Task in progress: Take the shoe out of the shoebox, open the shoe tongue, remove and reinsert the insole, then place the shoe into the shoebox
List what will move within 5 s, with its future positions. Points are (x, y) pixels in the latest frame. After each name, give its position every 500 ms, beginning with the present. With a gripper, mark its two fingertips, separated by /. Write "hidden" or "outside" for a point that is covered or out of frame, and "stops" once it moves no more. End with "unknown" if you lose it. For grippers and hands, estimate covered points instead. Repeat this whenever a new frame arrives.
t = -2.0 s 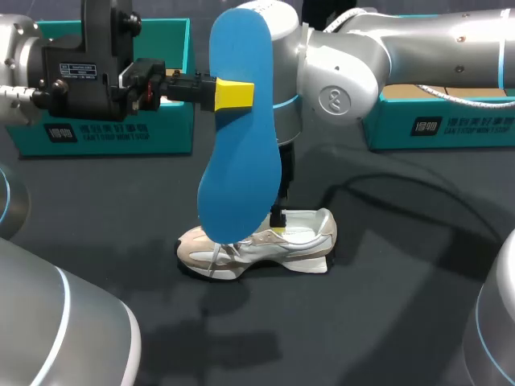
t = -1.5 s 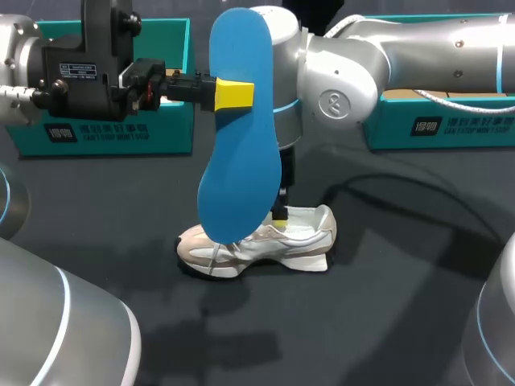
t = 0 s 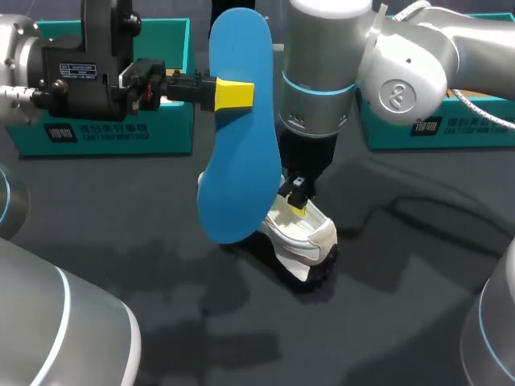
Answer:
robot's right gripper: (298, 216)/(299, 214) (286, 211)/(288, 211) (287, 212)/(289, 211) (290, 216)/(292, 215) (291, 227)/(293, 226) (289, 229)/(291, 229) (290, 229)/(292, 229) (290, 227)/(292, 227) (284, 230)/(294, 230) (268, 212)/(308, 216) (285, 206)/(324, 213)

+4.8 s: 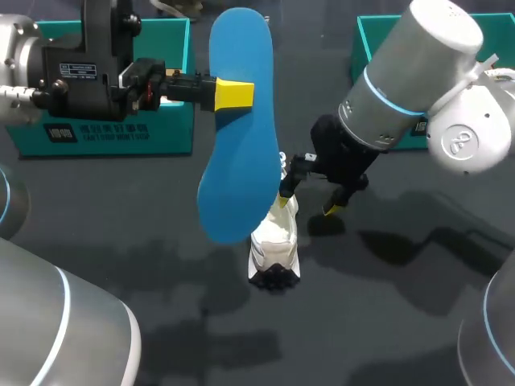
blue and black insole: (241, 129) (241, 129) (242, 115) (244, 100) (248, 89) (253, 86) (253, 99) (252, 116) (251, 133) (252, 144) (255, 148)
robot's left gripper: (253, 94)/(253, 95) (252, 94)/(253, 95) (253, 94)/(253, 95) (252, 77)/(252, 79) (256, 80)/(256, 84) (258, 81)/(258, 85) (266, 102)/(266, 106) (251, 125)/(251, 128) (253, 145)/(253, 148) (255, 162)/(254, 164) (260, 168)/(260, 170)
robot's right gripper: (280, 206)/(320, 212) (281, 194)/(319, 203) (302, 187)/(330, 198) (318, 169)/(338, 186) (324, 164)/(341, 182) (340, 143)/(352, 165) (345, 132)/(355, 158) (354, 125)/(362, 154) (356, 113)/(363, 145) (354, 110)/(358, 144) (339, 110)/(340, 147)

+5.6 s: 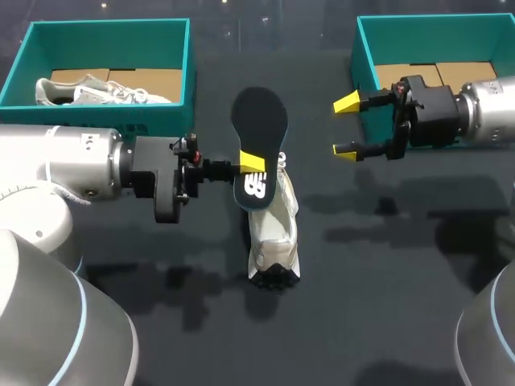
blue and black insole: (259, 147) (266, 150) (269, 151) (273, 152) (274, 151) (276, 154) (278, 162) (277, 169) (274, 181) (272, 190) (272, 190)
robot's left gripper: (263, 168)/(263, 170) (274, 172)/(274, 173) (278, 173)/(278, 175) (284, 174)/(284, 175) (286, 174)/(286, 175) (286, 173)/(284, 179) (247, 152)/(239, 184) (212, 149)/(204, 184) (199, 144)/(185, 182) (188, 142)/(168, 178) (189, 123)/(162, 158)
robot's right gripper: (334, 111)/(334, 148) (304, 115)/(305, 150) (292, 125)/(292, 148) (279, 136)/(279, 153) (275, 141)/(275, 148) (274, 146)/(274, 148) (279, 162)/(279, 164) (276, 167)/(276, 170) (271, 178)/(271, 180) (271, 185)/(271, 187) (272, 185)/(272, 187)

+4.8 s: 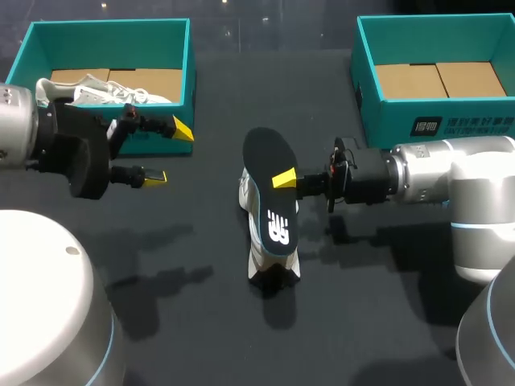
blue and black insole: (272, 190) (272, 190) (268, 193) (263, 197) stops
robot's left gripper: (189, 140)/(165, 177) (192, 107)/(161, 141) (202, 100)/(165, 132) (219, 89)/(174, 117) (227, 88)/(179, 112) (252, 98)/(200, 115) (278, 123)/(224, 130) (292, 121)/(237, 129) (266, 109)/(213, 130) (234, 110)/(190, 143) (225, 110)/(190, 150)
robot's right gripper: (272, 185)/(272, 187) (272, 185)/(272, 187) (271, 185)/(271, 187) (263, 191)/(263, 193) stops

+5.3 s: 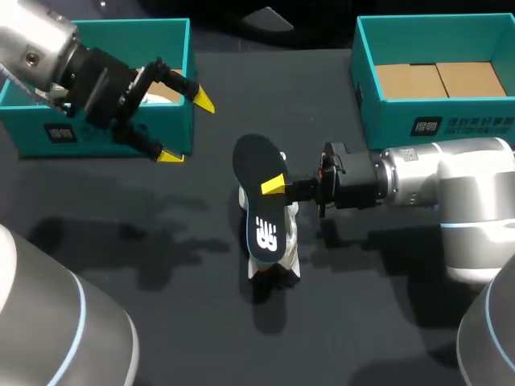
blue and black insole: (262, 197) (261, 197) (261, 196) (249, 189) (243, 183) (232, 183) (234, 181) (237, 180) (230, 189) (220, 199) (217, 216)
robot's left gripper: (211, 115)/(184, 158) (202, 122)/(188, 169) (193, 139)/(187, 183) (201, 138)/(200, 179) (205, 142)/(206, 183) (222, 144)/(223, 175) (236, 154)/(236, 163) (243, 158)/(243, 161) (240, 162)/(239, 164) (227, 175)/(226, 177) (221, 204)/(221, 207)
robot's right gripper: (261, 191)/(261, 193) (261, 191)/(261, 193) (261, 191)/(261, 193) (249, 183)/(249, 185) (242, 176)/(242, 178) (229, 176)/(230, 178) (232, 174)/(232, 176) (235, 175)/(235, 177) (245, 172)/(247, 190) (274, 161)/(276, 192) (295, 185)/(301, 199)

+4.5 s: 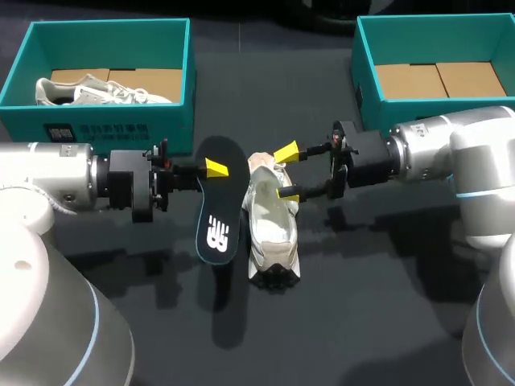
blue and black insole: (220, 199) (217, 216) (214, 233) (215, 234) (216, 235) (216, 239) (216, 243) (218, 245) (222, 239) (226, 232) (228, 228)
robot's left gripper: (227, 175)/(226, 177) (221, 204)/(221, 207) (224, 210)/(224, 213) (230, 222)/(230, 225) (229, 221)/(229, 224) (230, 228)/(229, 231) (230, 229)/(229, 232) (235, 237)/(235, 240) (235, 231)/(235, 235) (241, 228)/(241, 231) (243, 228)/(242, 232)
robot's right gripper: (274, 161)/(276, 192) (295, 185)/(301, 199) (305, 198)/(310, 197) (322, 218)/(326, 202) (323, 226)/(326, 203) (319, 231)/(321, 203) (324, 239)/(325, 208) (334, 257)/(331, 220) (332, 265)/(326, 227) (320, 263)/(314, 228) (310, 255)/(309, 219)

